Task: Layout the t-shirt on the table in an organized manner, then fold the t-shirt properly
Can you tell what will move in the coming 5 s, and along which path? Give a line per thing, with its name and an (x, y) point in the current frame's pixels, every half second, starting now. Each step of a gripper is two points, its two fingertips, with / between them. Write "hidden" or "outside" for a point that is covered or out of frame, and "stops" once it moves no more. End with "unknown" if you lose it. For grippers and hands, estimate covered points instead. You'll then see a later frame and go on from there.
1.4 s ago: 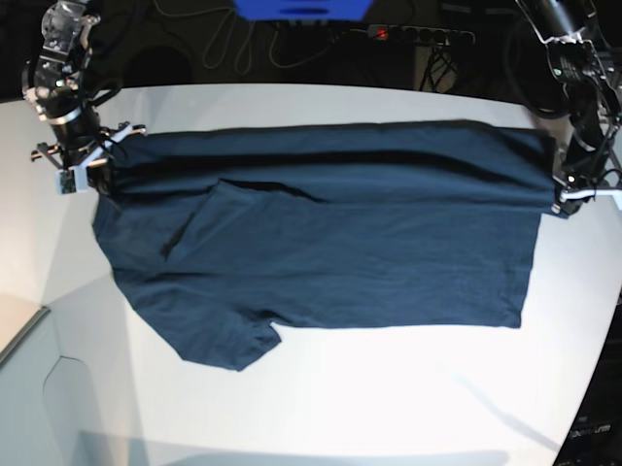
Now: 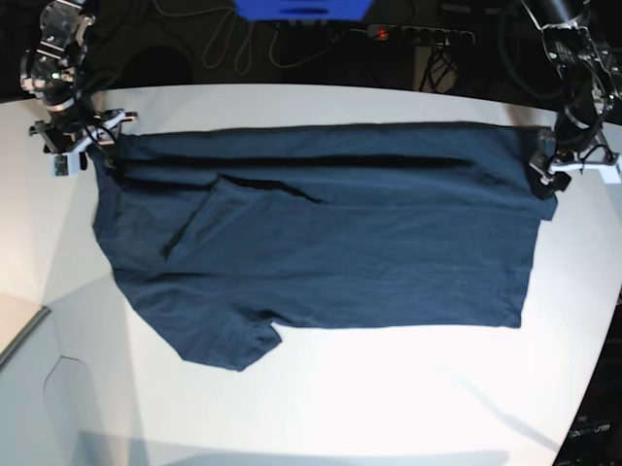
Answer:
dark blue t-shirt: (316, 233) (316, 233) (312, 241) (310, 243) (312, 236) (313, 234) (313, 249) (311, 261) (303, 243) (307, 221) (303, 211)
robot's left gripper: (558, 159)/(540, 188) (546, 166)/(534, 183) (524, 174)/(522, 176) (551, 224)/(550, 226) (547, 201)/(546, 202) (549, 204)/(548, 206) (548, 203)/(547, 205) (558, 251)/(557, 252) (547, 207)/(546, 209) (546, 180)/(544, 182) (541, 164)/(540, 166)
robot's right gripper: (114, 166)/(87, 168) (117, 162)/(90, 163) (105, 177)/(101, 178) (87, 203)/(83, 204) (110, 166)/(91, 170) (116, 151)/(90, 157) (105, 156)/(101, 157) (87, 207)/(83, 209) (83, 172)/(79, 172) (105, 136)/(101, 137) (96, 129)/(92, 129)

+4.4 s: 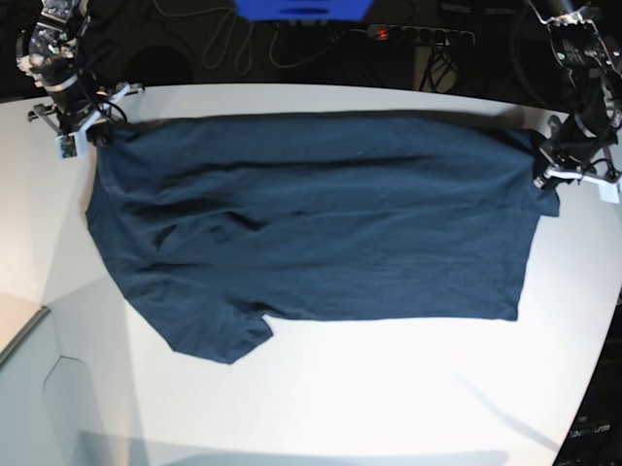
dark blue t-shirt: (308, 223) (304, 213) (302, 206) (302, 203) (302, 203) (302, 203) (302, 203) (303, 203) (303, 202) (303, 199) (301, 183)
robot's left gripper: (545, 182)/(544, 183) (542, 167)/(540, 168) (541, 166)/(539, 168) (558, 162)/(542, 176) (582, 243)/(561, 266) (559, 265)/(534, 286) (546, 265)/(520, 283) (529, 271)/(499, 283) (510, 275)/(509, 276) (508, 258)/(507, 259) (517, 250)/(515, 250)
robot's right gripper: (108, 144)/(104, 144) (95, 130)/(92, 131) (96, 113)/(92, 113) (82, 132)/(54, 133) (87, 246)/(57, 246) (114, 269)/(87, 268) (131, 271)/(105, 269) (156, 268)/(135, 269) (147, 267)/(144, 267) (145, 270)/(142, 270) (116, 254)/(113, 255)

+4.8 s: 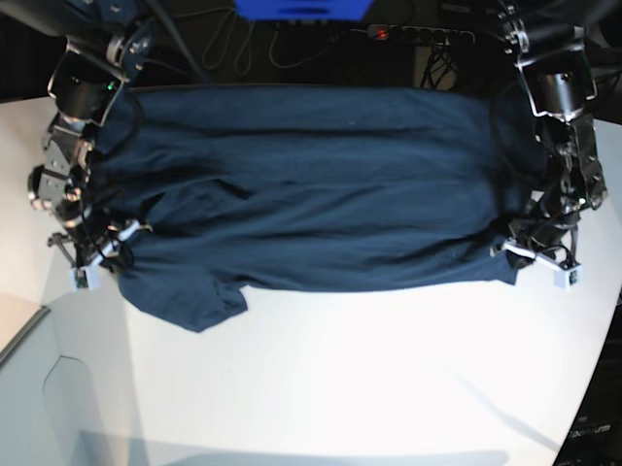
dark blue t-shirt: (303, 192) (297, 170) (297, 163) (297, 163) (297, 163) (297, 163) (298, 164) (300, 165) stops
robot's left gripper: (516, 262)/(515, 262) (520, 242)/(518, 242) (516, 210)/(513, 211) (527, 217)/(505, 225) (527, 238)/(504, 247) (516, 236)/(493, 244) (504, 236)/(503, 237) (507, 256)/(506, 256) (506, 253)/(504, 253) (506, 253)/(505, 253) (508, 270)/(506, 270)
robot's right gripper: (127, 271)/(124, 271) (111, 226)/(108, 227) (113, 210)/(110, 211) (118, 230)/(95, 235) (115, 258)/(91, 263) (114, 264)/(90, 268) (124, 279)/(101, 283) (150, 280)/(128, 286) (147, 278)/(117, 285) (156, 266)/(128, 273) (155, 273)/(154, 273)

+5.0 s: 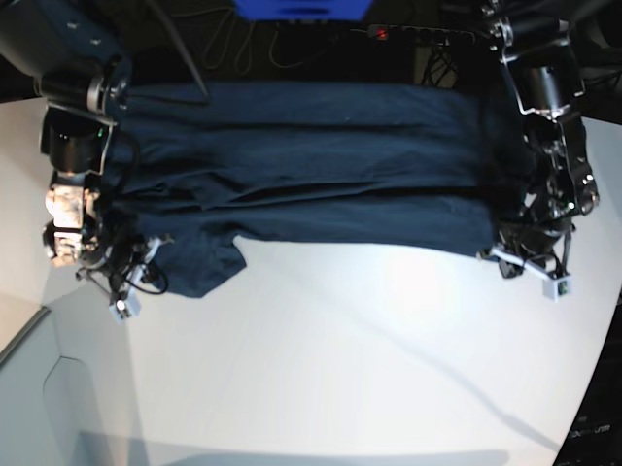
dark blue t-shirt: (302, 169) (300, 197) (300, 211) (300, 196) (295, 177) (296, 170) stops
robot's left gripper: (508, 270)/(506, 270) (507, 322)/(506, 323) (506, 323)/(504, 324) (511, 280)/(510, 281) (514, 249)/(512, 250) (530, 220)/(529, 221) (518, 183)/(517, 184) (520, 186)/(519, 187) (515, 177)/(514, 178) (530, 179)/(513, 190) (529, 160)/(506, 173)
robot's right gripper: (155, 273)/(154, 273) (141, 313)/(140, 313) (121, 326)/(119, 326) (115, 272)/(113, 273) (107, 231)/(106, 232) (102, 207)/(100, 207) (113, 178)/(111, 179) (128, 160)/(126, 160) (126, 165)/(124, 166) (127, 164)/(112, 170) (132, 163)/(114, 170)

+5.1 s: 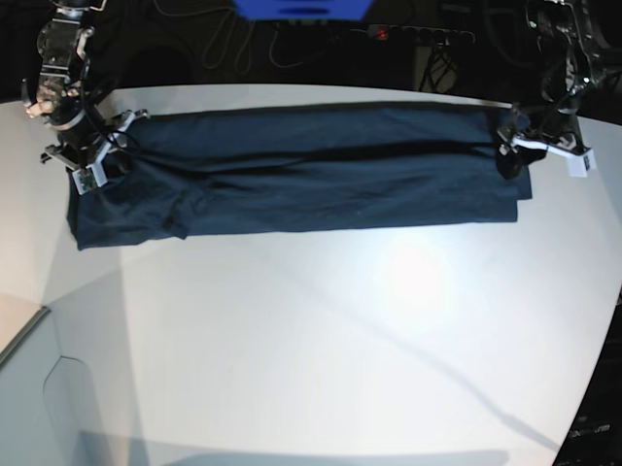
dark blue t-shirt: (293, 170) (292, 170) (290, 172) (259, 180) (242, 178) (233, 175) (230, 173) stops
robot's left gripper: (528, 158)/(506, 171) (508, 172)/(494, 180) (501, 198)/(498, 199) (405, 222)/(401, 222) (307, 192)/(303, 191) (290, 203)/(286, 201) (267, 194)/(263, 192) (259, 203)/(254, 201) (263, 202)/(241, 192) (312, 223)/(283, 211) (273, 171)/(253, 159)
robot's right gripper: (132, 164)/(114, 171) (132, 163)/(114, 170) (133, 165)/(114, 172) (139, 167)/(120, 174) (142, 166)/(123, 174) (143, 155)/(123, 163) (143, 147)/(124, 155) (143, 147)/(124, 155) (141, 148)/(122, 156) (141, 153)/(122, 160) (136, 179)/(107, 188)

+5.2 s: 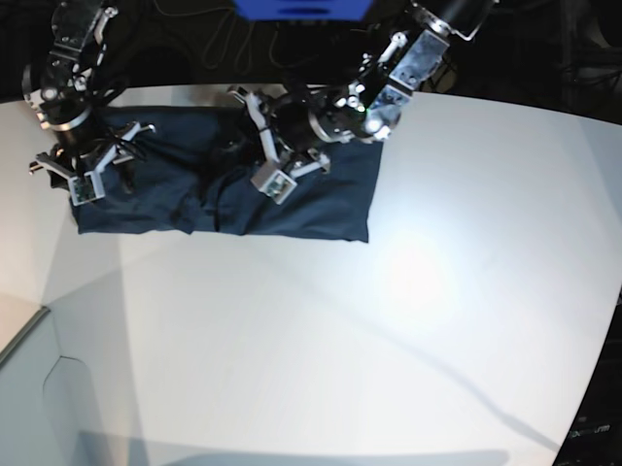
dark blue t-shirt: (225, 173) (225, 173) (226, 173) (229, 176) (228, 176) (232, 179) (259, 179) (286, 177) (296, 176) (299, 175) (301, 174)
robot's left gripper: (246, 155)/(228, 141) (292, 215)/(271, 204) (435, 211)/(417, 210) (435, 210)/(416, 209) (439, 188)/(421, 189) (452, 191)/(435, 193) (451, 190)/(434, 192) (451, 185)/(433, 186) stops
robot's right gripper: (130, 188)/(98, 198) (114, 176)/(83, 181) (103, 175)/(74, 176) (109, 176)/(81, 176) (105, 180)/(102, 180) (93, 213)/(89, 214) (211, 209)/(207, 212) (312, 185)/(308, 188) (342, 180)/(339, 184) (362, 170)/(353, 183) (329, 188)/(300, 218)

